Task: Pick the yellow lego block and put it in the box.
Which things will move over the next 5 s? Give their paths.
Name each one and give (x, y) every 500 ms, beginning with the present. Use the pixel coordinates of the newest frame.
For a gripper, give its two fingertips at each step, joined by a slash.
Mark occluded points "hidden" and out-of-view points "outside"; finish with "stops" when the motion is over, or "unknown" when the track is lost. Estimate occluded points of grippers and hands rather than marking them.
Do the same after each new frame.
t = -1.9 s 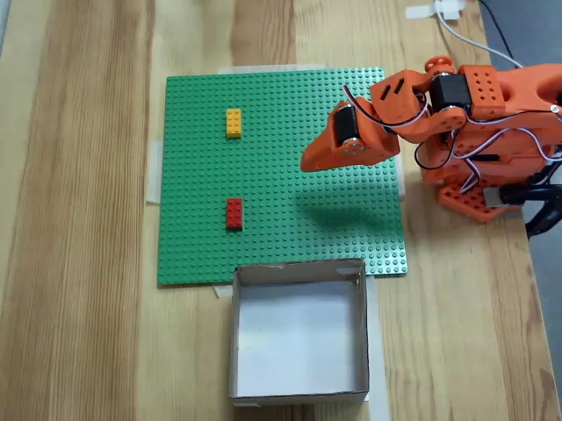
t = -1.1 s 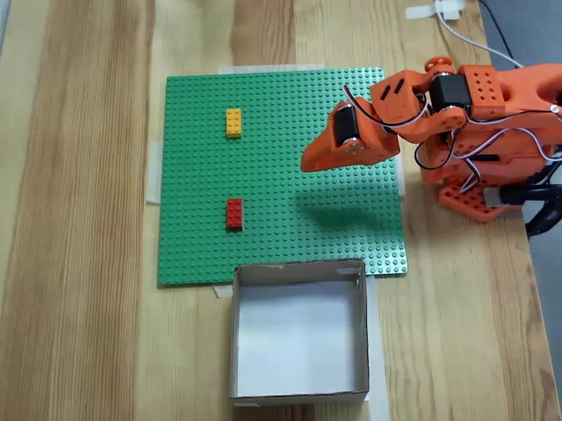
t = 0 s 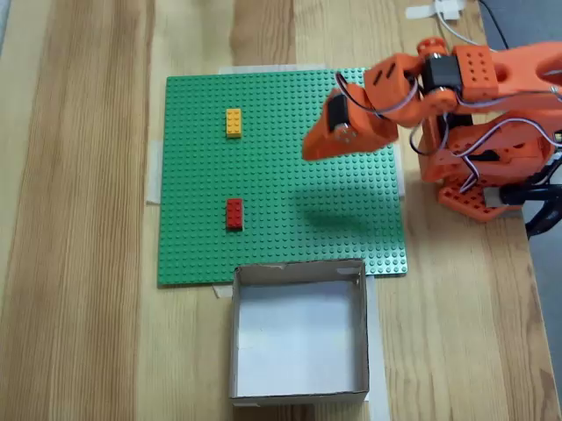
gripper: (302, 158)/(302, 158) (283, 138)/(283, 138) (265, 122)/(265, 122) (254, 105)/(254, 105) (243, 102)/(240, 102) (247, 107)/(222, 105) (248, 116)/(224, 115) (246, 120)/(222, 118) (245, 124)/(221, 123) (241, 127)/(217, 125) (245, 134)/(221, 133)

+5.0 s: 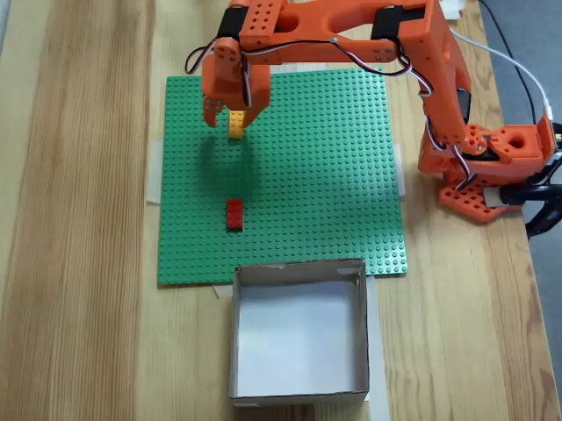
yellow lego block: (236, 124) (229, 123) (226, 123) (235, 121) (237, 115) (240, 101) (247, 105) (264, 133) (283, 195) (308, 276) hidden
gripper: (245, 134)/(221, 133) (246, 137)/(223, 136) (241, 137)/(219, 135) (240, 136)/(233, 135) (242, 133)/(235, 133) (241, 114)/(234, 113) (246, 111)/(238, 111) (266, 139)/(259, 140) (282, 213)/(277, 216) (323, 293)/(319, 300) (312, 334)/(307, 341)

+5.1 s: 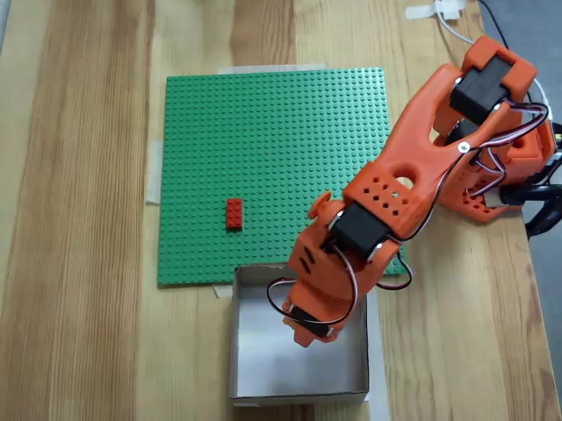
gripper: (311, 333)/(306, 340) (307, 340)/(302, 346) (305, 343)/(300, 350) (314, 340)/(300, 357) (306, 338)/(291, 357) (296, 314)/(284, 328) (296, 253)/(291, 256) (284, 181)/(284, 181) (280, 145)/(280, 145) (297, 157)/(297, 157) (304, 159)/(304, 159)

